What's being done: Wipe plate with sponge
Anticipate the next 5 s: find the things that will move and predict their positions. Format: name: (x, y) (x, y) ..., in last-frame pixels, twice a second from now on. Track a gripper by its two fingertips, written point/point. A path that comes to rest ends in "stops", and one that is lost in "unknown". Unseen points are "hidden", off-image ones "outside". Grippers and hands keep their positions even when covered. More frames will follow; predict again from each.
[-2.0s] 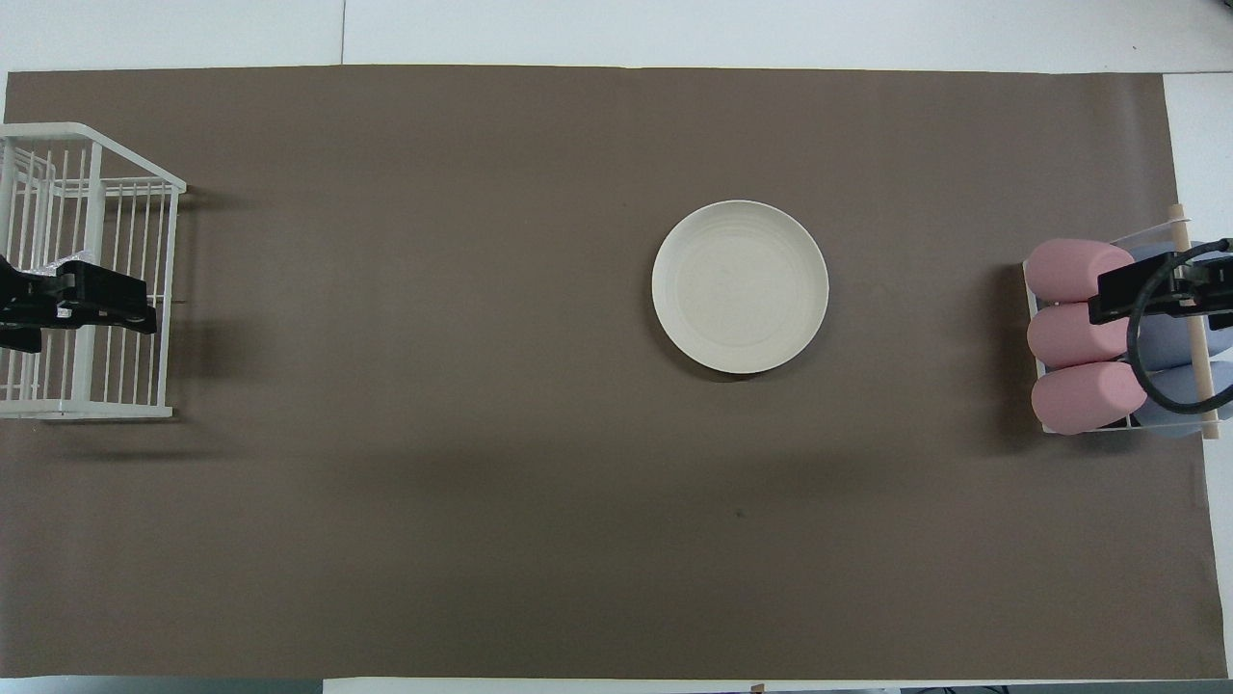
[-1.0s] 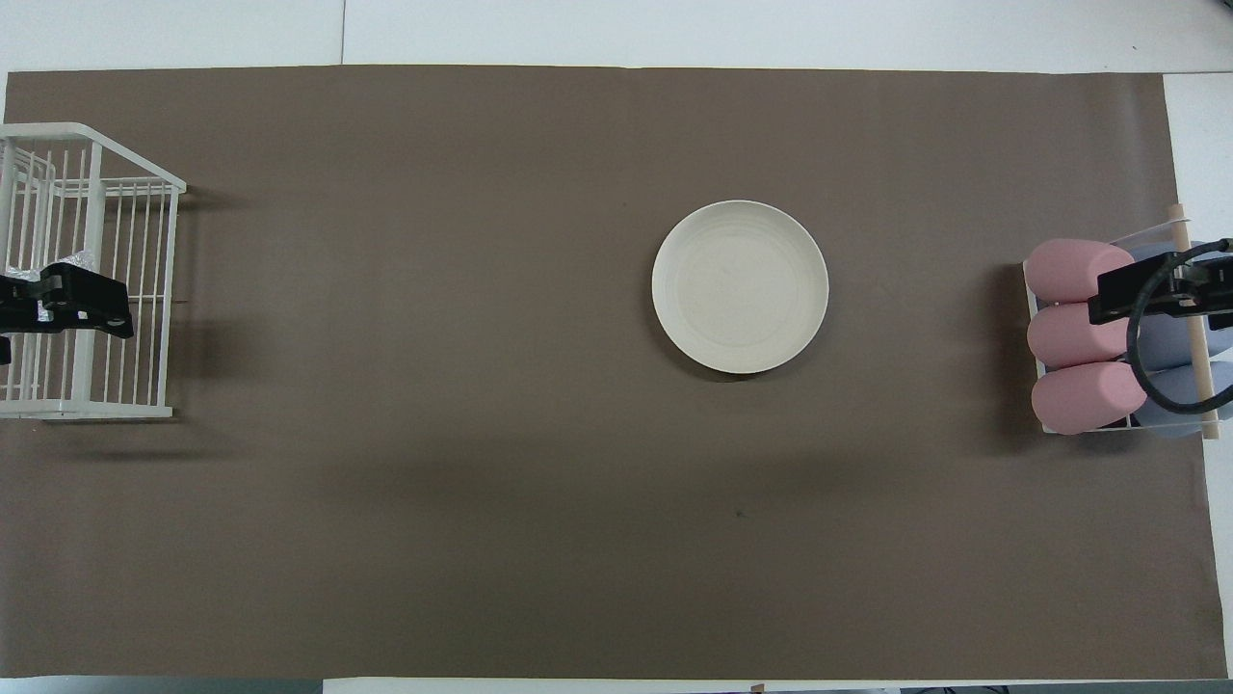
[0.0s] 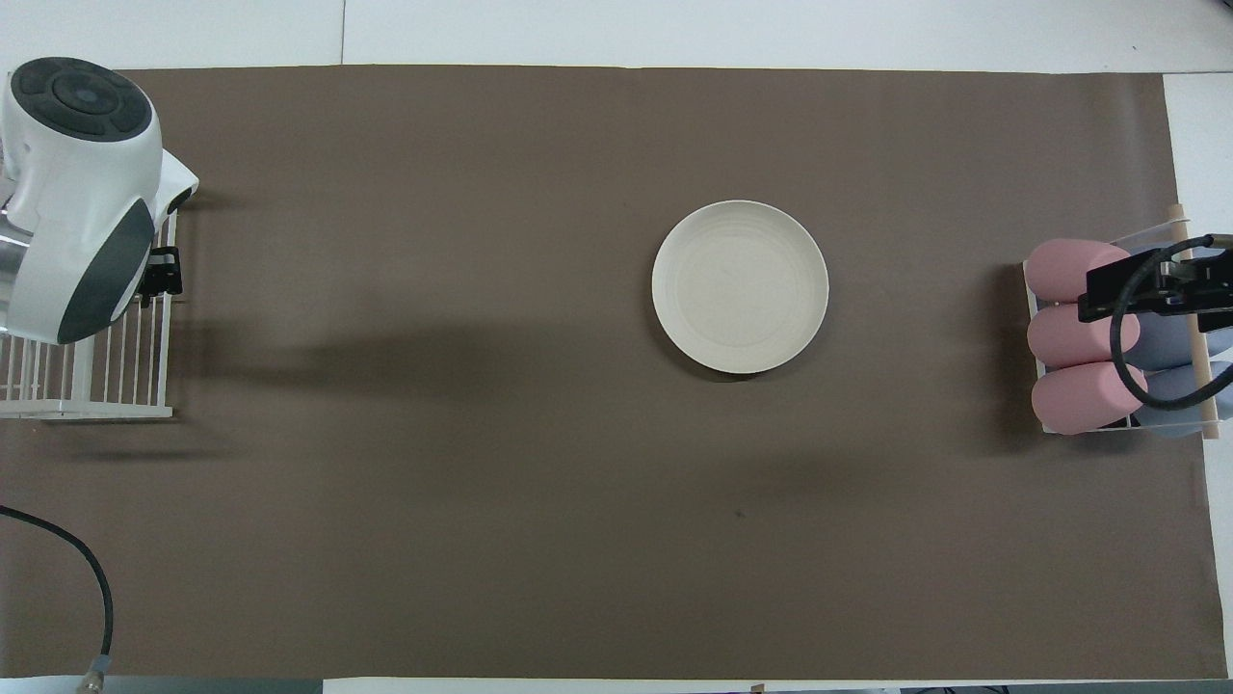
silver mesh sponge: hidden (50, 287) (50, 287) (48, 287) (41, 288) (39, 296) (86, 319) (190, 291) (309, 315) (386, 388) (431, 427)
robot's left gripper: (134, 299)/(26, 300) (119, 289)/(15, 280) (100, 281)/(10, 275) (91, 283)/(15, 277) (49, 278)/(45, 277) (37, 279)/(33, 279) (97, 287)/(93, 288) (135, 245)/(134, 248) (269, 304)/(269, 306) (349, 373)/(349, 375) (387, 412)/(388, 413)
robot's right gripper: (1200, 317)/(1086, 308) (1163, 327)/(1051, 301) (1088, 345)/(978, 303) (1030, 366)/(926, 309) (959, 397)/(873, 317) (859, 418)/(797, 316) (784, 440)/(740, 327) (660, 461)/(634, 344) (553, 477)/(537, 360) (551, 474)/(529, 362) (497, 470)/(463, 370)

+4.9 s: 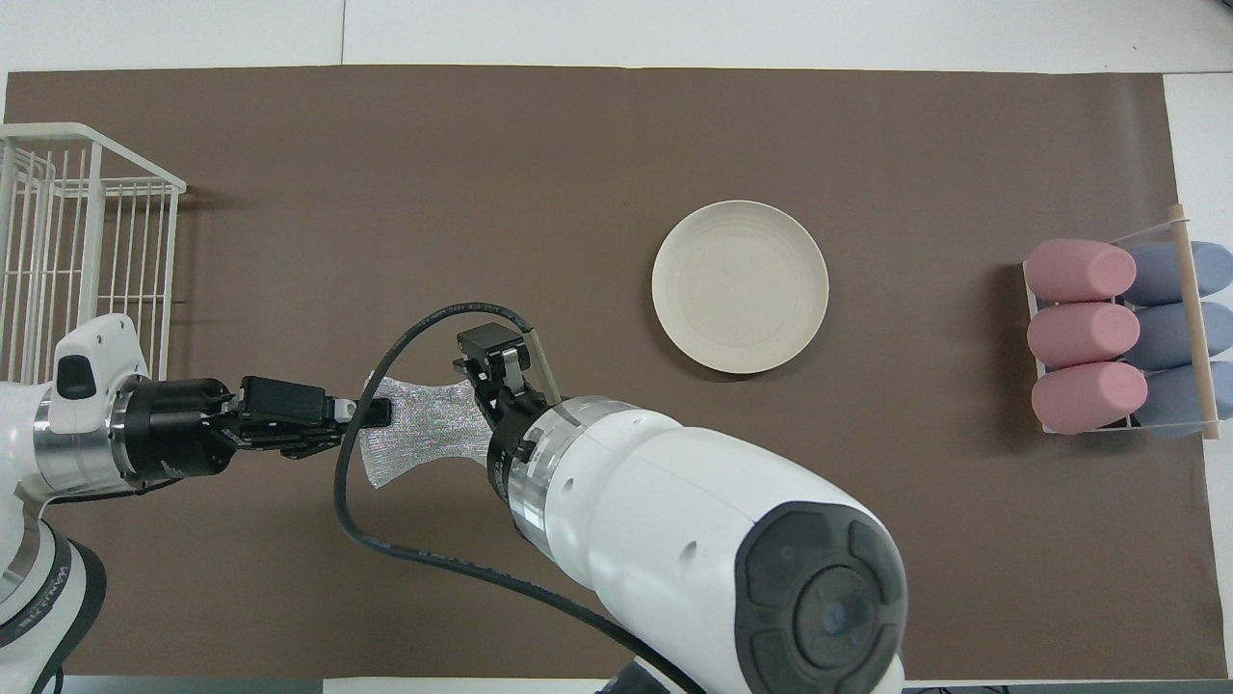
silver mesh sponge: (432, 426) (432, 433) (436, 436) (438, 436) (509, 404) (631, 365) (701, 332) (747, 316) (708, 332) (759, 316) (754, 316)
robot's left gripper: (385, 408)/(386, 410) (389, 418)/(390, 419) (404, 426)/(404, 427) (401, 425)/(402, 426) (395, 437)/(402, 453) (372, 444)/(366, 465) (321, 447)/(284, 463) (278, 419)/(228, 450) (250, 416)/(190, 444) (242, 417)/(180, 445) (236, 420)/(171, 449)
robot's right gripper: (504, 469)/(472, 367) (488, 477)/(453, 382) (471, 462)/(446, 402) (461, 434)/(457, 425) (540, 389)/(536, 383) (691, 329)/(688, 325) (713, 319)/(710, 315) (761, 298)/(758, 294) (718, 317)/(714, 314) (764, 298)/(760, 295) (769, 296)/(766, 293)

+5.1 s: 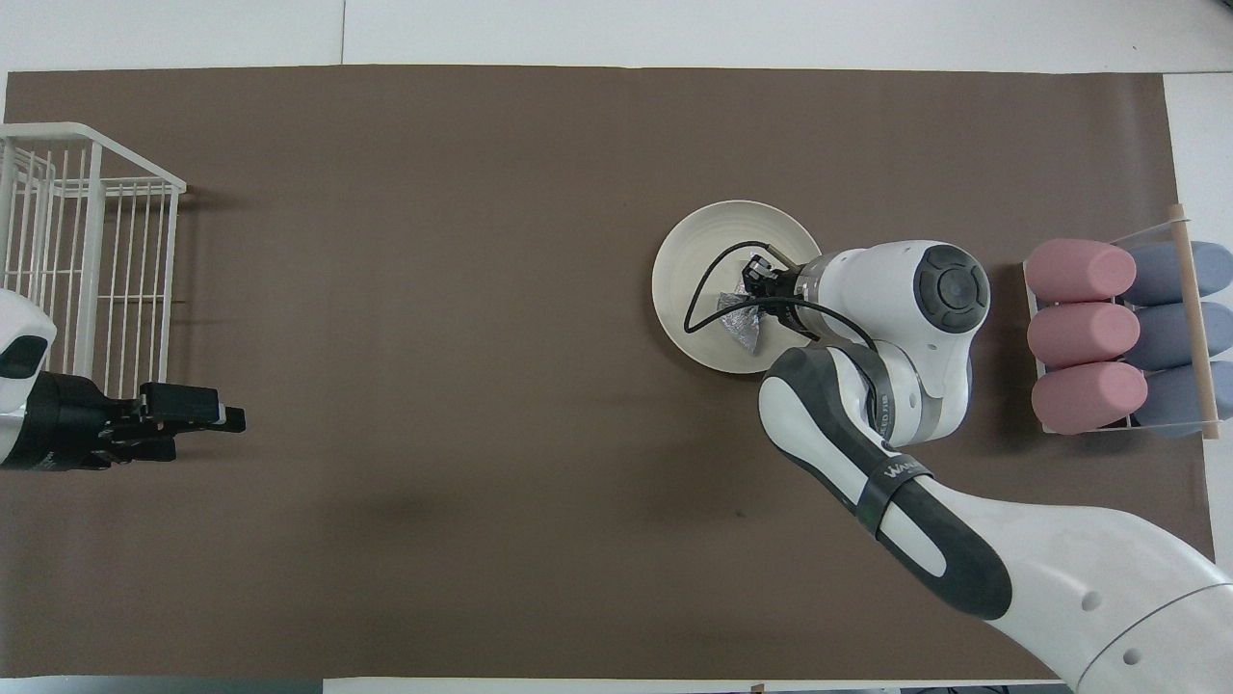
silver mesh sponge: (747, 318) (695, 333) (692, 323) (681, 359) (588, 388) (565, 392) (566, 390) (569, 388) (572, 387) (575, 386) (537, 365)
robot's left gripper: (236, 420)/(171, 448) (236, 418)/(170, 447) (236, 416)/(170, 444) (289, 380)/(246, 418) (361, 346)/(351, 397) (448, 358)/(443, 394) (544, 394)/(525, 420) (562, 397)/(551, 412) (565, 406)/(563, 408) (556, 399)/(555, 402) (523, 385)/(522, 388)
robot's right gripper: (754, 302)/(751, 298) (700, 324)/(697, 320) (715, 303)/(711, 299) (720, 352)/(714, 345) (605, 388)/(602, 381) (601, 384)/(597, 376) (602, 383)/(599, 375) (604, 381)/(601, 373) (604, 381)/(601, 374) (661, 391)/(621, 332) (961, 324)/(855, 272)

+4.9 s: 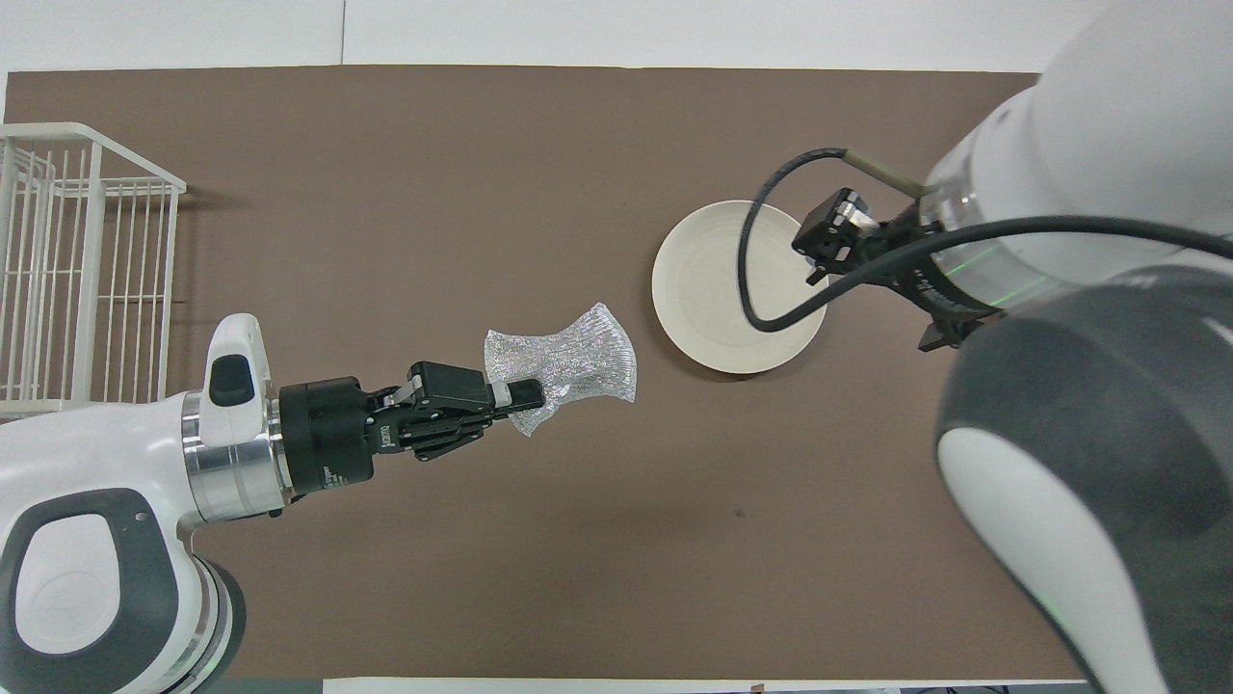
silver mesh sponge: (561, 366) (425, 361) (315, 357) (196, 373) (112, 382) hidden hidden hidden hidden hidden hidden
robot's left gripper: (537, 388)/(536, 391) (408, 374)/(407, 377) (286, 368)/(283, 371) (177, 376)/(172, 379) (82, 366)/(74, 367) (20, 319)/(13, 318) (51, 307)/(45, 305) (51, 299)/(45, 298) (78, 303)/(19, 286) (97, 304)/outside (115, 282)/outside
robot's right gripper: (915, 336)/(814, 276) (1160, 282)/(1046, 275) (1200, 340)/(1084, 338) (1216, 339)/(1105, 335) (1221, 316)/(1110, 310) (1222, 306)/(1111, 300) (1221, 307)/(1110, 302) (1224, 313)/(1112, 307) stops

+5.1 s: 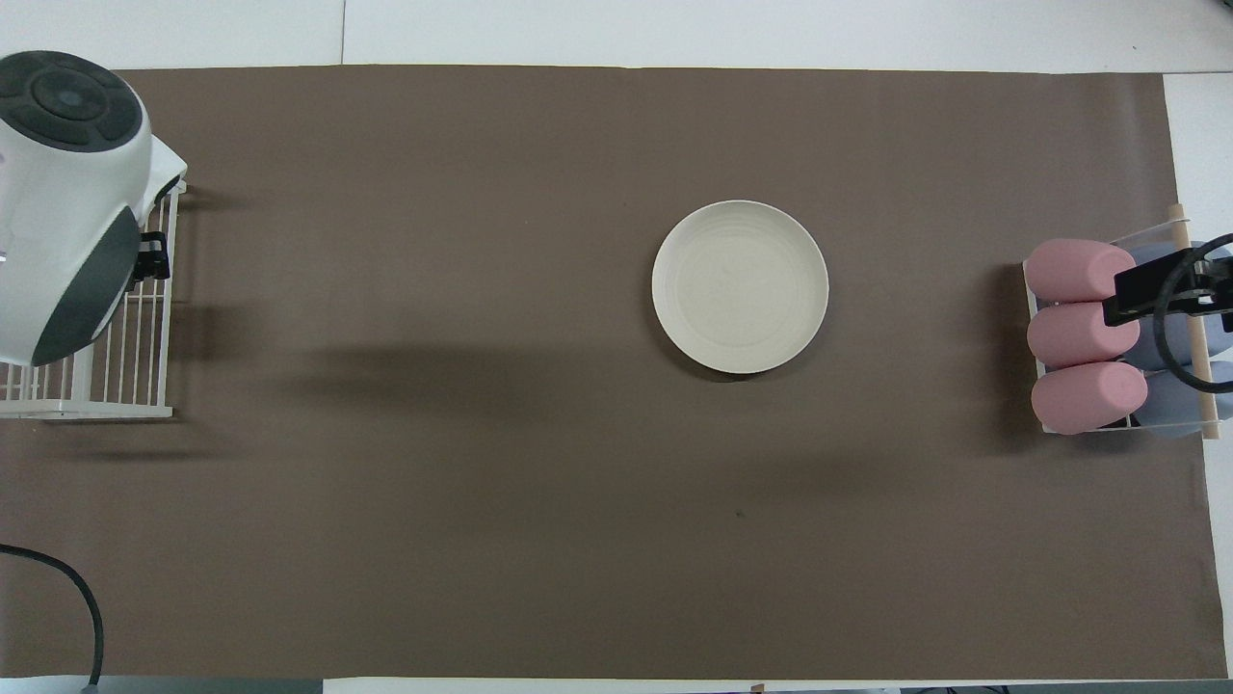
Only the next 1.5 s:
robot's left gripper: (117, 281)/(0, 285) (58, 294)/outside (106, 337)/(1, 372) (143, 321)/(39, 351)

